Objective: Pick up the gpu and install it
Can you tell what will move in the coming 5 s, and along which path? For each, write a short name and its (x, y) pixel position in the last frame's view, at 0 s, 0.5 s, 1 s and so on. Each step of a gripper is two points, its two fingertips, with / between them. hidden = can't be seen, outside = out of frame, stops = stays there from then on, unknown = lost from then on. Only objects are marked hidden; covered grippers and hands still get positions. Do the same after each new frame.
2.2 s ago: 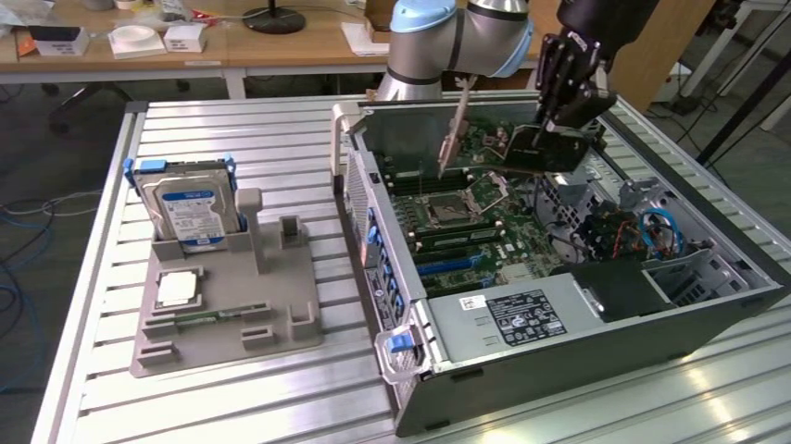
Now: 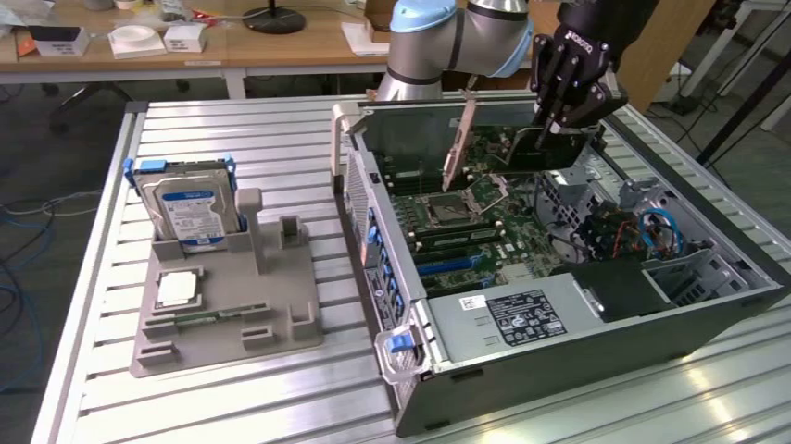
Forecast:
green graphics card with black cooler: (514, 150) (514, 151) (514, 152) (514, 155) (513, 158) (511, 162) (509, 165) (508, 169) (507, 172) (505, 176) (502, 181)
gripper: (536, 138)/(543, 147) (536, 138)/(543, 147) (536, 139)/(543, 148) (535, 142)/(542, 151) (534, 145)/(541, 154) (533, 148)/(539, 157) (531, 151)/(538, 160) (530, 155)/(536, 164) (528, 158)/(535, 167) (526, 162)/(533, 171) (524, 167)/(530, 176)

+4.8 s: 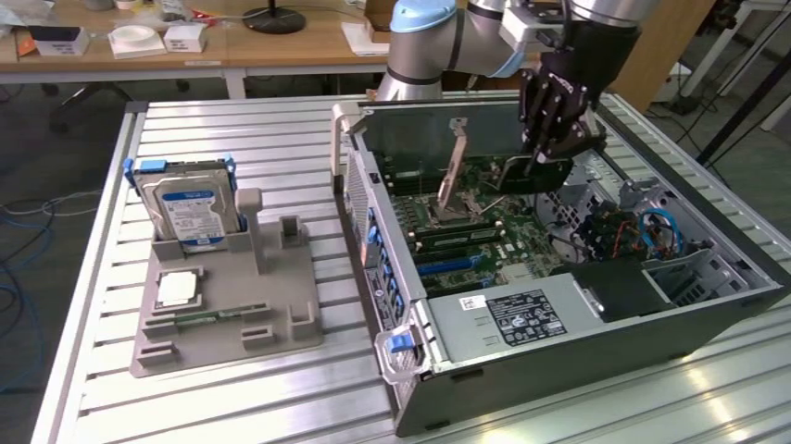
green graphics card with black cooler: (503, 179) (501, 183) (499, 187) (498, 187) (497, 188) (496, 189) (496, 190) (494, 193) (492, 196) (491, 199) (489, 202)
gripper: (525, 165)/(531, 174) (522, 170)/(528, 179) (521, 174)/(527, 183) (521, 175)/(527, 184) (522, 176)/(528, 185) (521, 176)/(527, 185) (519, 177)/(525, 186) (518, 179)/(524, 188) (516, 182)/(522, 191) (514, 185)/(520, 194) (511, 189)/(517, 198)

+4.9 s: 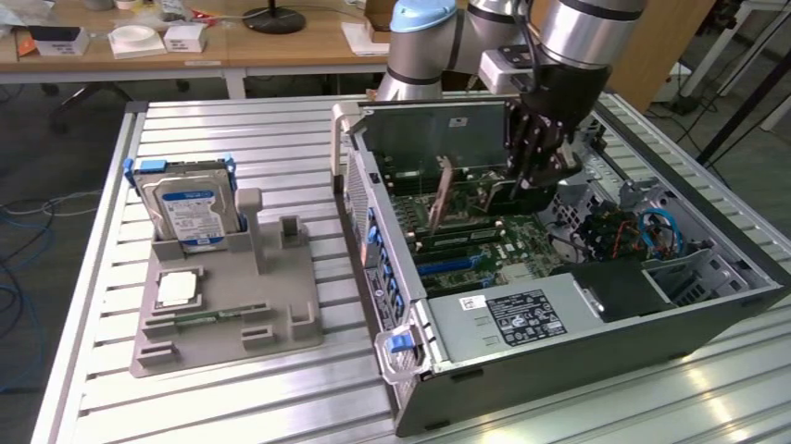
green graphics card with black cooler: (489, 201) (487, 204) (484, 207) (481, 209) (479, 212) (477, 215) (475, 218) (472, 221) (470, 226) stops
gripper: (512, 188)/(517, 197) (508, 192)/(513, 201) (505, 195)/(510, 204) (502, 197)/(508, 206) (500, 200)/(505, 209) (498, 202)/(504, 211) (497, 205)/(502, 214) (495, 208)/(500, 217) (491, 212)/(497, 222) stops

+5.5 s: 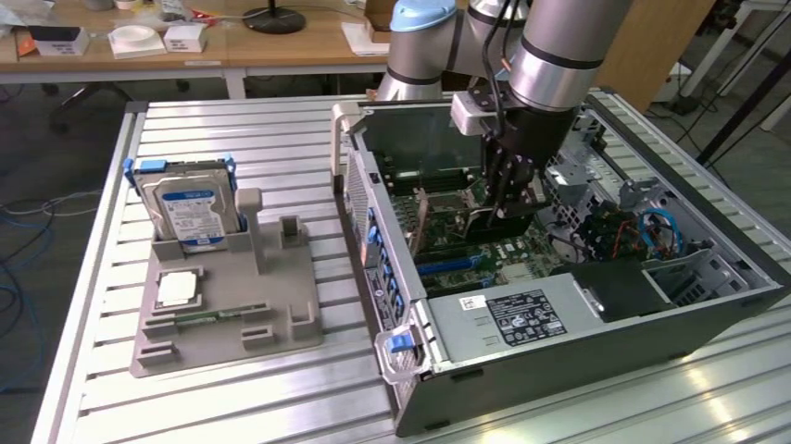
green graphics card with black cooler: (467, 229) (466, 230) (465, 231) (464, 232) (463, 233) (461, 236) (460, 239) (458, 241) (455, 244) stops
gripper: (489, 216)/(494, 225) (489, 216)/(494, 225) (486, 218)/(491, 227) (485, 218)/(490, 227) (485, 219)/(490, 229) (484, 223)/(488, 232) (482, 226)/(486, 235) (479, 228)/(484, 237) (476, 230)/(481, 239) (473, 232)/(477, 241) (470, 233)/(475, 242)

